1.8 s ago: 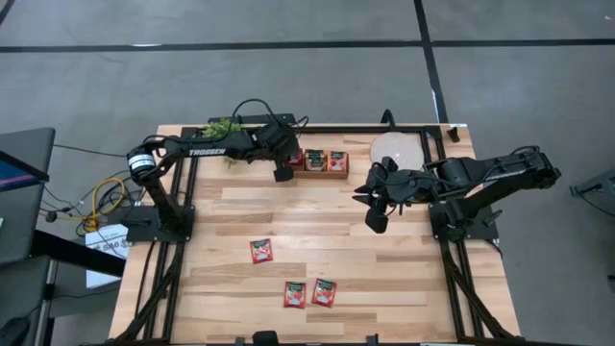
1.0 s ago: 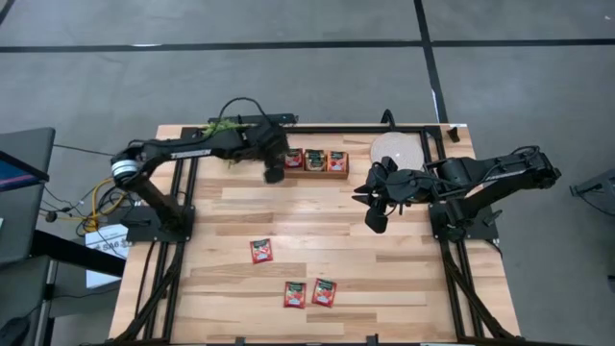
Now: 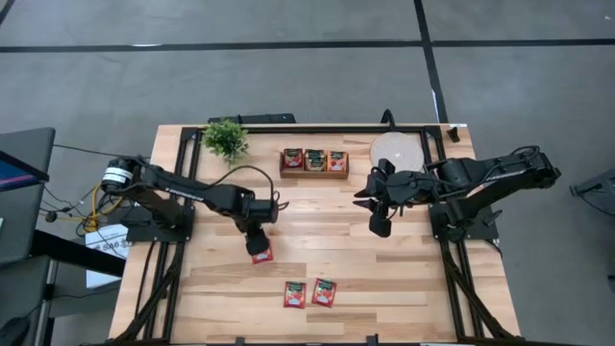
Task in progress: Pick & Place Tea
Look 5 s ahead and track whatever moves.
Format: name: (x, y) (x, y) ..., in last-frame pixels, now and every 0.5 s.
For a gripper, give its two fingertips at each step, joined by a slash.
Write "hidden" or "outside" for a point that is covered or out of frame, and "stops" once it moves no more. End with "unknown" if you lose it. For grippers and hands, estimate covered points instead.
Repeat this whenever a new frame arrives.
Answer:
robot's left gripper: (258, 232)/(260, 239) (260, 233)/(262, 240) (260, 234)/(262, 241) (261, 238)/(262, 239) (264, 238)/(264, 238) (270, 213)/(270, 213) (283, 165)/(283, 165) (292, 157)/(292, 157) stops

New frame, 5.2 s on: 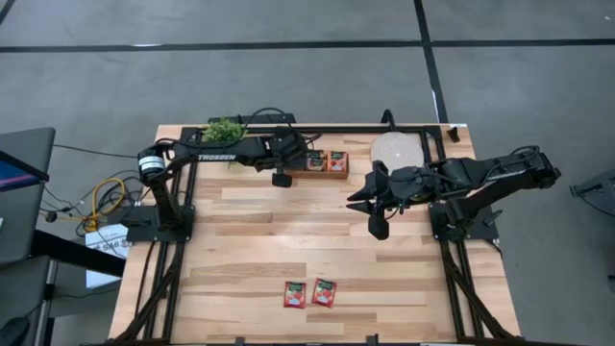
robot's left gripper: (293, 155)/(293, 155) (289, 154)/(289, 154) (291, 155)/(291, 155) (291, 153)/(291, 153) (289, 152)/(289, 152) (292, 152)/(292, 152) (292, 149)/(291, 152) (293, 162)/(293, 166) (298, 167)/(297, 170) (300, 161)/(300, 165) (278, 190)/(278, 193)

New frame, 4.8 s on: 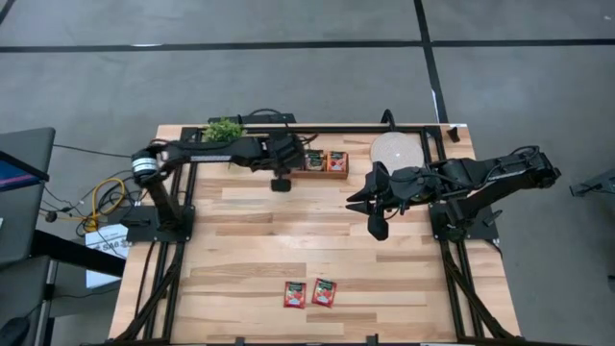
robot's left gripper: (289, 161)/(289, 164) (291, 218)/(291, 221) (296, 250)/(297, 254) (301, 257)/(302, 261) (298, 255)/(299, 259) (291, 261)/(292, 264) (290, 267)/(292, 277) (290, 277)/(291, 287) (288, 272)/(289, 280) (285, 256)/(287, 265) (287, 256)/(288, 265)
robot's right gripper: (347, 207)/(347, 202) (351, 213)/(351, 208) (368, 229)/(367, 223) (390, 223)/(388, 217) (398, 214)/(397, 210) (396, 209)/(395, 205) (395, 204)/(394, 201) stops

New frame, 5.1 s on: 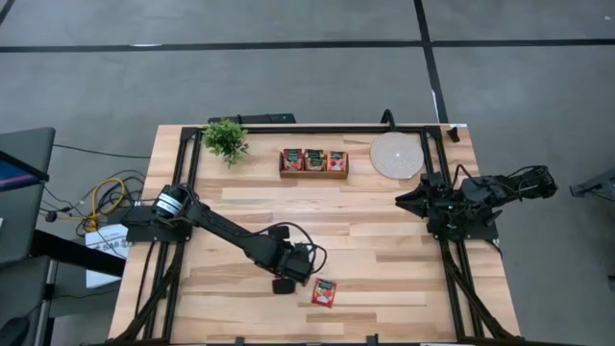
red tea packet: hidden (288, 273) (290, 270) (292, 266) hidden hidden (293, 160) (293, 157) (292, 153) (292, 157) (293, 161)
robot's left gripper: (287, 255)/(287, 264) (286, 257)/(285, 265) (286, 262)/(286, 263) (289, 253)/(289, 253) (290, 234)/(290, 234) (288, 177)/(288, 177) (288, 151)/(288, 151) stops

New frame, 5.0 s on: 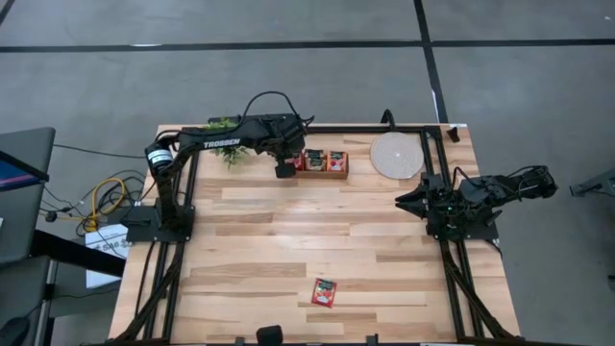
robot's left gripper: (288, 152)/(288, 152) (287, 151)/(288, 155) (297, 204)/(296, 210) (312, 258)/(310, 264) (324, 278)/(323, 285) (279, 250)/(279, 257) (258, 237)/(259, 244) (233, 223)/(235, 229) (223, 218)/(225, 224) stops
robot's right gripper: (395, 205)/(394, 201) (395, 205)/(394, 201) (395, 205)/(394, 201) (395, 205)/(394, 201) (395, 204)/(394, 200) (395, 199)/(395, 197) (372, 253)/(371, 251) (318, 290)/(318, 290) (316, 299)/(316, 299) (328, 292)/(328, 292) (315, 270)/(315, 270)

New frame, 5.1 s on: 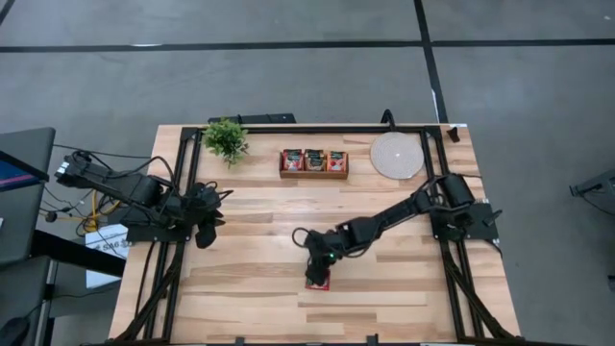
red tea packet: (318, 279) (318, 279) (318, 280) hidden hidden hidden (291, 224) stops
robot's left gripper: (224, 217)/(225, 223) (224, 218)/(225, 224) (226, 218)/(227, 224) (226, 219)/(228, 225) (227, 219)/(228, 225) (230, 220)/(231, 226) (232, 223)/(233, 229) (263, 229)/(263, 235) (292, 219)/(294, 224) (289, 210)/(292, 215) (288, 208)/(293, 217)
robot's right gripper: (311, 265)/(311, 265) (322, 285)/(322, 285) (322, 283)/(322, 283) (304, 279)/(304, 279) (295, 239)/(295, 239) (275, 222)/(275, 222) (312, 200)/(312, 200) (361, 189)/(361, 189) (396, 191)/(396, 191) (404, 199)/(404, 199) (408, 199)/(408, 199)

